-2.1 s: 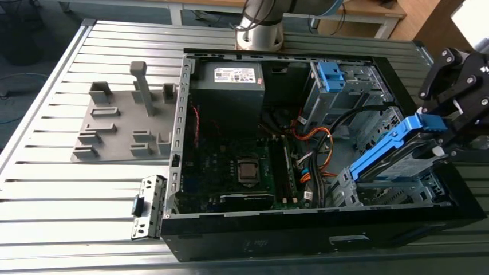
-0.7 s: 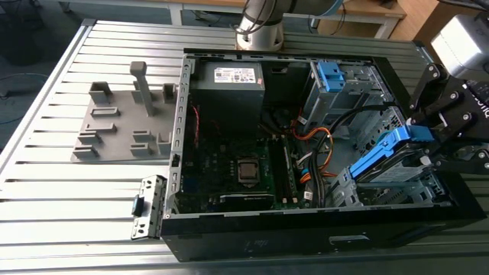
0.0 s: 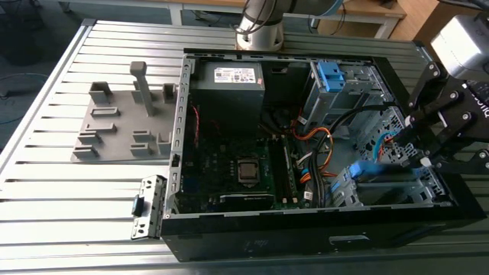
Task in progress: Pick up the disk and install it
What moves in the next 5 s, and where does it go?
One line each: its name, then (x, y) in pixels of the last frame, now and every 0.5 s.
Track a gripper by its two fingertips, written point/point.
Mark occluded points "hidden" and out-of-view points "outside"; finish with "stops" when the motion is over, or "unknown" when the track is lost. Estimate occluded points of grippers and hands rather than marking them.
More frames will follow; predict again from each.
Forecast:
gripper: (403, 140)/(413, 163) (403, 140)/(413, 164) (405, 145)/(410, 159) (407, 152)/(407, 152) (407, 152)/(407, 152) (407, 152)/(407, 152) (410, 154)/(410, 154) (415, 156)/(416, 157) (421, 157)/(421, 157) (425, 156)/(425, 156) (425, 156)/(426, 156)

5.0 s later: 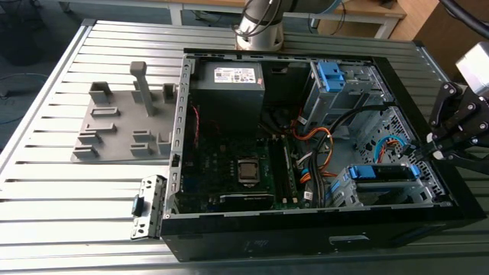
gripper: (425, 156)/(426, 156) (426, 156)/(426, 157) (423, 149)/(430, 164) (422, 144)/(432, 168) (423, 142)/(434, 165) (420, 136)/(430, 158) (417, 130)/(427, 152) (416, 129)/(425, 150) (412, 130)/(421, 150) (409, 132)/(418, 152) (410, 134)/(420, 154)

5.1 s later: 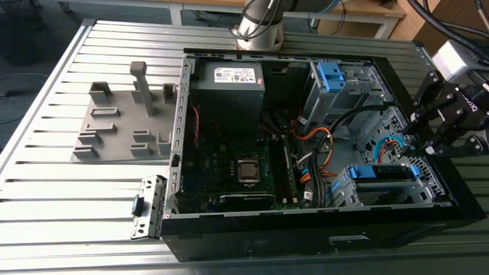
gripper: (411, 134)/(420, 154) (411, 134)/(420, 153) (412, 139)/(417, 149) (413, 141)/(416, 146) (413, 142)/(416, 147) (411, 144)/(413, 149) (413, 151)/(416, 156) (412, 156)/(415, 162) (408, 159)/(411, 164) (404, 160)/(407, 165) (403, 161)/(406, 166)

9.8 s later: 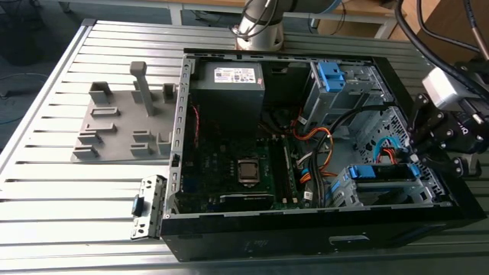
gripper: (405, 159)/(405, 159) (406, 160)/(406, 160) (406, 160)/(406, 161) (407, 164)/(407, 164) (406, 165)/(406, 166) (411, 162)/(411, 162) (418, 158)/(418, 158) (423, 156)/(423, 156) stops

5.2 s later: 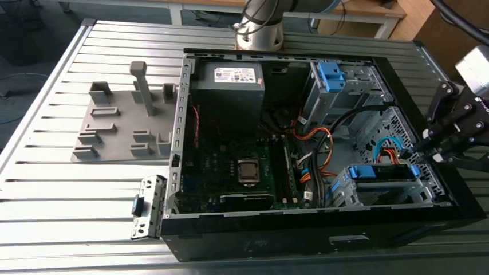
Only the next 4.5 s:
gripper: (423, 154)/(425, 158) (420, 148)/(428, 163) (419, 144)/(429, 167) (413, 144)/(424, 167) (408, 144)/(418, 167) (407, 145)/(417, 168) (407, 145)/(417, 168) (408, 148)/(416, 166) (411, 155)/(412, 159) (411, 155)/(412, 158)

